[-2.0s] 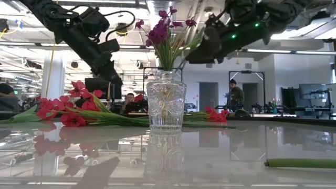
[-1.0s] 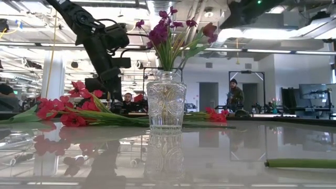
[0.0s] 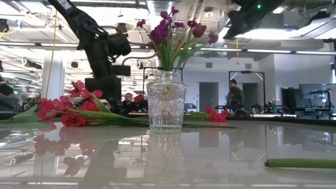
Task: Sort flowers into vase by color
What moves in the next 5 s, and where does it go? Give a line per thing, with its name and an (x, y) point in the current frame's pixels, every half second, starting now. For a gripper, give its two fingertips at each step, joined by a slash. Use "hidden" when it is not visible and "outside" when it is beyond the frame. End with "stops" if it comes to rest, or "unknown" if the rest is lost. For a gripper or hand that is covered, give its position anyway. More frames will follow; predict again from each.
dark pink tulip: hidden hidden hidden (98, 56) (99, 9) (89, 9) (80, 11) (74, 16) (77, 8) (78, 6) (177, 14)
robot's left gripper: (116, 108)/(116, 109) (121, 120)/(120, 123) (110, 109)/(110, 110) (111, 46)/(112, 46) outside outside outside (127, 16)/(127, 16) outside outside outside
robot's right gripper: (223, 39)/(223, 39) (222, 46)/(222, 46) (221, 45)/(221, 44) (216, 37)/(217, 37) (211, 16)/(212, 16) outside outside outside (167, 14)/(166, 0) (165, 20)/(165, 13) (173, 10)/(173, 9)

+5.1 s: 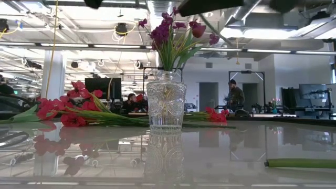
dark pink tulip: (202, 17) (194, 14) (184, 16) (173, 16) (144, 13) (122, 13) (130, 14) (134, 17) (138, 21) (142, 24) (142, 24)
robot's left gripper: outside outside outside outside outside (127, 15)/(127, 15) (140, 24)/(140, 24) (148, 35)/(148, 35) (147, 34)/(147, 34) (148, 32)/(148, 32) (150, 32)/(150, 32)
robot's right gripper: (181, 11)/(181, 10) outside outside outside outside (226, 30)/(225, 31) (240, 32)/(240, 34) (235, 39)/(235, 40) (225, 49)/(225, 50) (205, 62)/(207, 65) (188, 79)/(192, 80)

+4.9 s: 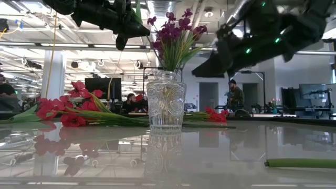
dark pink tulip: (142, 24) (143, 25) (147, 35) (154, 48) (159, 54) (153, 51) (149, 48) stops
robot's left gripper: (149, 32)/(149, 32) (150, 34)/(150, 34) (149, 40)/(149, 40) (159, 60)/(159, 60) (164, 63)/(164, 62) (153, 61)/(154, 56) (120, 65)/(119, 61) (96, 65)/(94, 59) (122, 59)/(114, 55) (136, 103)/(131, 105) (129, 127)/(122, 133)
robot's right gripper: (192, 74)/(195, 76) (173, 88)/(178, 89) (170, 87)/(175, 88) (170, 87)/(175, 89) (171, 88)/(176, 89) (172, 91)/(176, 91) (173, 91)/(178, 92) (190, 85)/(193, 86) (195, 79)/(195, 81) stops

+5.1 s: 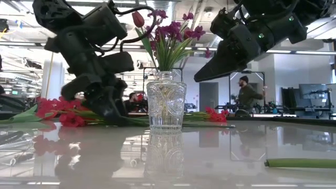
red flower bunch: (99, 113) (93, 82) (80, 55) (76, 55) (74, 56) (72, 58) (76, 9) (119, 7) (144, 7) (153, 8) (151, 8)
robot's left gripper: (123, 126)/(117, 130) (117, 80)/(117, 80) (107, 48)/(106, 46) (106, 60)/(105, 59) (104, 58)/(103, 57) (129, 37)/(125, 31) (135, 29)/(130, 24) outside outside outside outside
robot's right gripper: (195, 78)/(195, 80) (186, 64)/(187, 67) (166, 21)/(168, 17) (154, 54)/(152, 42) (153, 62)/(153, 54) (153, 67)/(153, 66) (150, 34)/(150, 34) (141, 6)/(142, 6) (140, 11)/(140, 11) (140, 10)/(140, 10) (152, 11)/(154, 21)

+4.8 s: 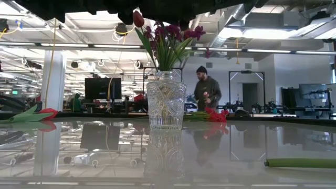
red flower bunch: (153, 8) (147, 8) (153, 5) (168, 7) (182, 10) hidden (166, 13) (159, 13) (149, 12) (143, 9) (146, 7)
robot's left gripper: outside outside outside outside (151, 24)/(145, 16) (144, 42)/(141, 38) outside outside outside outside outside
robot's right gripper: (141, 8)/(143, 14) (159, 9)/(161, 22) (148, 15)/(152, 28) (152, 27)/(152, 28) (169, 16)/(169, 17) outside outside (144, 9)/(145, 10) (134, 9)/(135, 11) (133, 9)/(136, 16) (183, 14)/(182, 24)

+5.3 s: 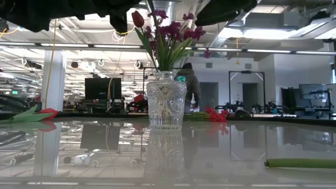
red flower bunch: (151, 6) (153, 9) (156, 17) (157, 26) (153, 27) (151, 28) stops
red flower bunch: (195, 116) (195, 116) (195, 116) (195, 116) (195, 116) (195, 116) (195, 116) (195, 116) (195, 116) (193, 116) (175, 116)
robot's left gripper: outside (157, 2)/(157, 2) (171, 37)/(171, 37) (165, 52)/(164, 47) (124, 71)/(116, 67) (90, 99)/(82, 104) (98, 95)/(97, 99) (106, 112)/(109, 116) (132, 112)/(135, 113) (135, 120)/(137, 121) (119, 121)/(119, 121)
robot's right gripper: (198, 18)/(196, 24) (201, 33)/(200, 38) (198, 34)/(198, 39) (199, 36)/(199, 40) (199, 36)/(198, 40) (199, 36)/(198, 40) (201, 39)/(200, 43) stops

